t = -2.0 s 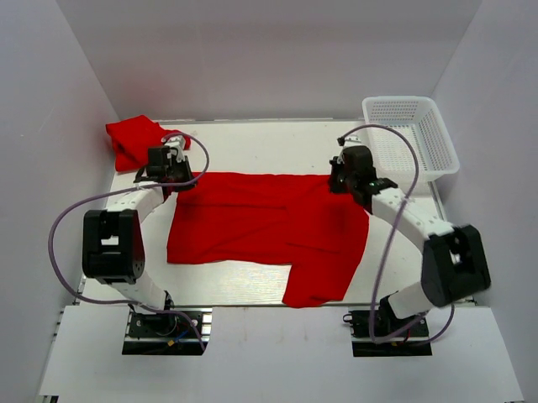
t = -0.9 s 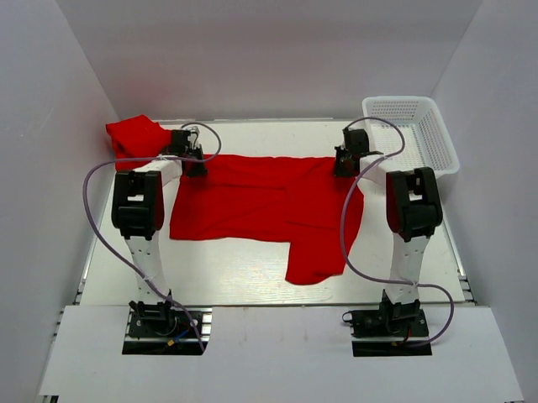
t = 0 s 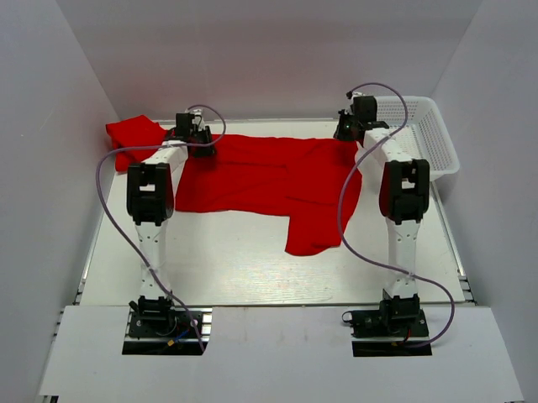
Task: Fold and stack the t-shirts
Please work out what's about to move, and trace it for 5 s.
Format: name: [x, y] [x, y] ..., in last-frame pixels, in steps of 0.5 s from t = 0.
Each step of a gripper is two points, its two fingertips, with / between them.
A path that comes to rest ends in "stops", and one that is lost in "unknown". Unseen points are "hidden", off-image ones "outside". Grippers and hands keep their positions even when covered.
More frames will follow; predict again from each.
red t-shirt: [275, 184] [275, 184] [275, 184] [275, 184] [275, 184] [275, 184] [275, 184] [275, 184] [275, 189] [275, 199] [270, 189]
robot's left gripper: [210, 152]/[217, 151] [172, 132]/[196, 130] [172, 202]/[194, 194] [167, 211]/[187, 199] [170, 212]/[189, 200] [171, 214]/[189, 202] [178, 209]/[183, 205] [181, 205]/[181, 205] [179, 210]/[179, 210] [173, 224]/[173, 224] [169, 209]/[169, 209]
robot's right gripper: [335, 135]/[335, 135] [350, 133]/[371, 129] [339, 233]/[358, 237] [334, 233]/[350, 237] [328, 234]/[340, 237] [326, 237]/[337, 240] [324, 238]/[340, 243] [323, 237]/[334, 241] [335, 244]/[335, 244] [342, 248]/[342, 248] [344, 219]/[344, 219]

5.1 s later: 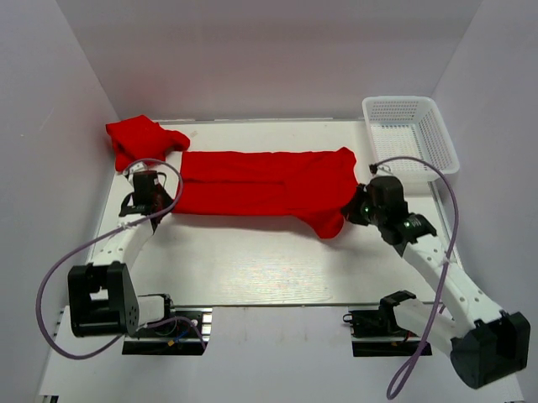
red t-shirt: [269, 186] [266, 182] [264, 179] stops
robot's left gripper: [169, 203]/[169, 203] [171, 187]/[171, 187] [174, 182]/[174, 182] [175, 171]/[175, 171] [174, 170]/[182, 166] [163, 155]/[181, 148] [176, 167]/[194, 162] [177, 168]/[195, 163] [179, 168]/[197, 164] [180, 168]/[198, 164] [184, 168]/[200, 165]
robot's right gripper: [343, 210]/[343, 210] [336, 184]/[336, 184] [332, 165]/[332, 165] [329, 160]/[329, 160] [320, 161]/[335, 164] [318, 170]/[337, 172] [311, 189]/[326, 191] [314, 186]/[321, 188] [305, 180]/[320, 182] [302, 188]/[316, 188] [311, 191]/[311, 191]

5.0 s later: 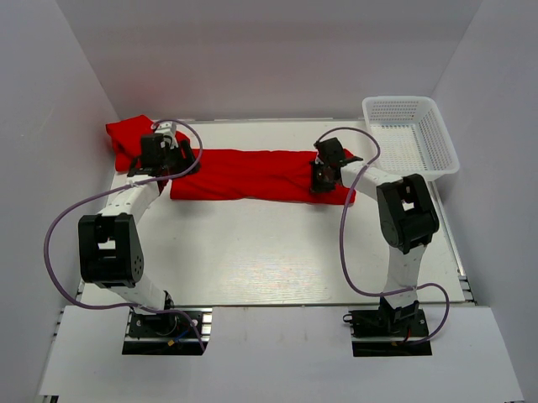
red t-shirt: [264, 176] [264, 176] [264, 176] [264, 176] [264, 176] [264, 176] [264, 176] [264, 174] [262, 187] [261, 209] [262, 217]
robot's left gripper: [184, 168]/[200, 165] [200, 181]/[214, 179] [203, 187]/[217, 184] [200, 177]/[214, 176] [200, 180]/[214, 179] [199, 170]/[216, 172] [205, 164]/[220, 175] [210, 166]/[223, 178] [217, 194]/[233, 204] [229, 245]/[248, 251] [261, 255]/[281, 261]
robot's right gripper: [311, 191]/[311, 191] [307, 154]/[307, 154] [290, 164]/[310, 161] [307, 154]/[329, 151] [310, 169]/[326, 169] [317, 176]/[323, 176] [320, 180]/[320, 180] [317, 184]/[317, 184] [314, 176]/[314, 176] [303, 165]/[303, 165] [276, 166]/[276, 166]

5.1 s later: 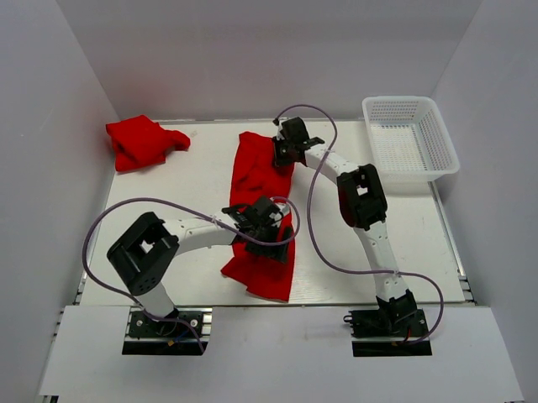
robot's left gripper: [266, 257]/[286, 263] [263, 265]/[284, 270] [262, 236]/[287, 244] [221, 233]/[247, 233] [225, 269]/[246, 266] [224, 287]/[244, 281] [226, 286]/[243, 281] [223, 291]/[239, 286] [231, 296]/[237, 293] [231, 295]/[231, 295] [232, 272]/[232, 272]
robot's right gripper: [274, 164]/[274, 164] [276, 152]/[276, 152] [281, 150]/[281, 150] [298, 168]/[319, 162] [308, 264]/[325, 262] [297, 287]/[310, 287] [288, 298]/[300, 298] [287, 297]/[298, 298] [292, 298]/[296, 299] [296, 299]/[296, 299] [294, 276]/[294, 276]

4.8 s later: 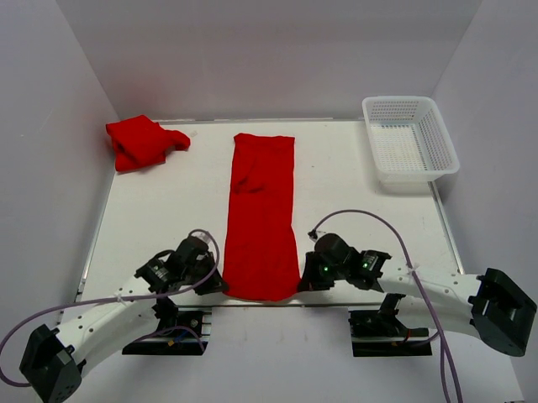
red t-shirt: [262, 220] [263, 202] [262, 191] [261, 185] [259, 182] stops
robot's left gripper: [227, 288]/[227, 288] [235, 251]/[235, 251] [228, 209]/[228, 209] [233, 184]/[233, 184] [234, 186]/[234, 186] [224, 181]/[239, 177] [227, 153]/[227, 153] [239, 198]/[239, 198] [244, 192]/[244, 192] [242, 175]/[242, 175] [218, 159]/[235, 158]
robot's right gripper: [298, 289]/[298, 289] [296, 254]/[296, 254] [294, 214]/[294, 214] [287, 197]/[287, 197] [286, 187]/[286, 187] [282, 177]/[294, 177] [286, 162]/[286, 162] [275, 198]/[275, 198] [269, 188]/[269, 188] [276, 179]/[276, 179] [278, 161]/[294, 158]

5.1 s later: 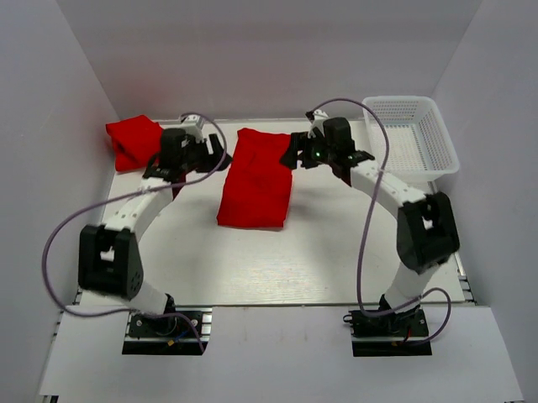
red t-shirt: [258, 181] [258, 181] [259, 181] [261, 186] [271, 208] [276, 221] [277, 222] [277, 222] [278, 226] [281, 229] [282, 216]
robot's left gripper: [214, 160]/[232, 159] [209, 216]/[226, 212] [217, 215]/[223, 213] [228, 226]/[228, 226] [235, 252]/[235, 252] [239, 271]/[242, 271] [239, 277]/[249, 277] [244, 278]/[245, 278] [246, 281]/[246, 281] [246, 271]/[246, 271] [249, 216]/[249, 216]
robot's right gripper: [280, 161]/[297, 158] [277, 221]/[295, 218] [278, 221]/[286, 220] [286, 227]/[286, 227] [304, 255]/[304, 255] [310, 266]/[313, 266] [306, 268]/[320, 267] [308, 268]/[312, 268] [310, 276]/[310, 276] [312, 271]/[312, 271] [313, 219]/[313, 219]

